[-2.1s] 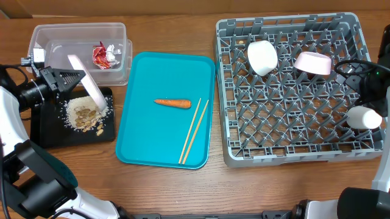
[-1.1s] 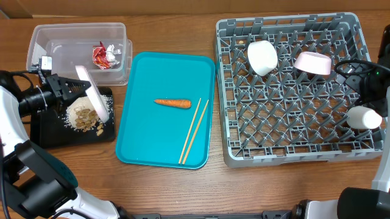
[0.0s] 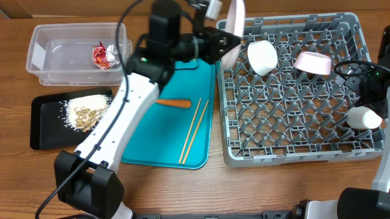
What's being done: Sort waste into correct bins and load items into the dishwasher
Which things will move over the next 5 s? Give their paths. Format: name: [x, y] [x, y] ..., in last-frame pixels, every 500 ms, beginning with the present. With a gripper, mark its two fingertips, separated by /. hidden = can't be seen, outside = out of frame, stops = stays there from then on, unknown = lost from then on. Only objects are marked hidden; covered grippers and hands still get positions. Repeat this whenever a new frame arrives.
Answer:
pink plate: [233, 32] [256, 43] [247, 54] [241, 58] [243, 58] [247, 57] stops
orange carrot: [173, 103] [173, 103] [173, 103] [173, 103] [173, 103] [173, 103] [169, 106] [165, 109] [161, 112] [109, 109] [63, 111]
robot's left gripper: [238, 38]/[238, 38] [262, 39]/[262, 39] [251, 50]/[251, 50] [236, 61]/[243, 57] [205, 76]/[225, 66] [176, 98]/[193, 75] [170, 110]/[184, 87] [174, 109]/[180, 101] [161, 115]/[165, 112] [106, 104]/[110, 100] [58, 114]/[61, 110]

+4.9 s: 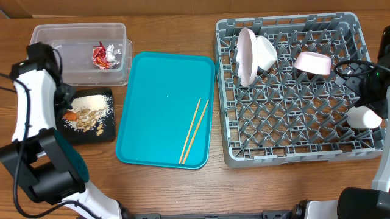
orange carrot: [63, 111] [63, 111] [67, 119] [66, 118] [66, 118] hidden [66, 118] stops
robot's left gripper: [60, 115]/[63, 111] [63, 113]/[67, 110] [61, 116]/[69, 109] [61, 120]/[79, 104] [96, 98]/[120, 86] [103, 112]/[132, 99] [82, 120]/[108, 101] stops
robot's right gripper: [343, 86]/[374, 108] [343, 86]/[374, 107] [343, 86]/[374, 107] [342, 86]/[374, 108] [338, 85]/[369, 107] [264, 79]/[296, 90] [189, 107]/[220, 109] [172, 125]/[198, 130] [178, 127]/[198, 132] [183, 127]/[201, 132] [188, 134]/[197, 136]

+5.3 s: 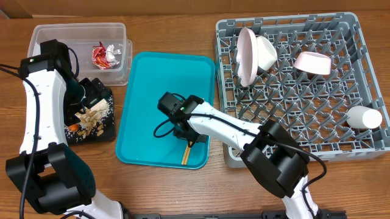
wooden chopstick: [194, 132] [198, 132] [198, 132] [204, 131] [222, 96] [228, 99] [233, 102] [237, 109] stops
robot's right gripper: [193, 135]/[195, 136] [198, 134]/[201, 134] [197, 134]/[200, 135] [203, 135]/[203, 135] [223, 97]/[224, 97] [229, 98]/[230, 98] [230, 100]/[234, 100] [226, 101]/[234, 100] [193, 109]/[204, 109] [195, 126]/[206, 127] [193, 134]/[199, 135]

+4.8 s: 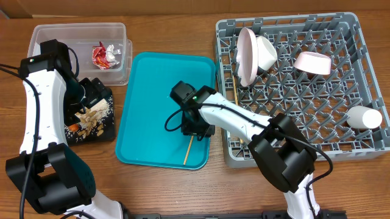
wooden chopstick: [194, 131] [198, 125] [206, 116] [236, 97] [233, 103] [229, 109] stops
robot's left gripper: [81, 121]/[106, 101] [81, 121]/[106, 101] [81, 121]/[106, 101] [81, 121]/[106, 101] [81, 121]/[106, 101] [119, 107]/[150, 102] [116, 110]/[147, 109] [101, 144]/[137, 142] stops
robot's right gripper: [191, 132]/[201, 133] [197, 135]/[197, 135] [205, 115]/[205, 115] [240, 95]/[241, 95] [230, 101]/[243, 99] [237, 72]/[266, 74] [263, 84]/[294, 90] [285, 125]/[318, 130] [285, 126]/[319, 131] [291, 129]/[324, 131] [287, 119]/[319, 118]

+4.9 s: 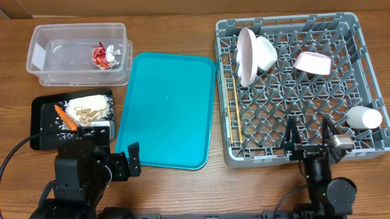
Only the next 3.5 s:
robot's left gripper: [101, 146]/[137, 145] [101, 146]/[137, 145] [101, 146]/[137, 145] [101, 141]/[136, 139] [104, 122]/[139, 123] [111, 128]/[144, 130] stops
robot's right gripper: [290, 118]/[323, 118] [279, 124]/[311, 121] stops

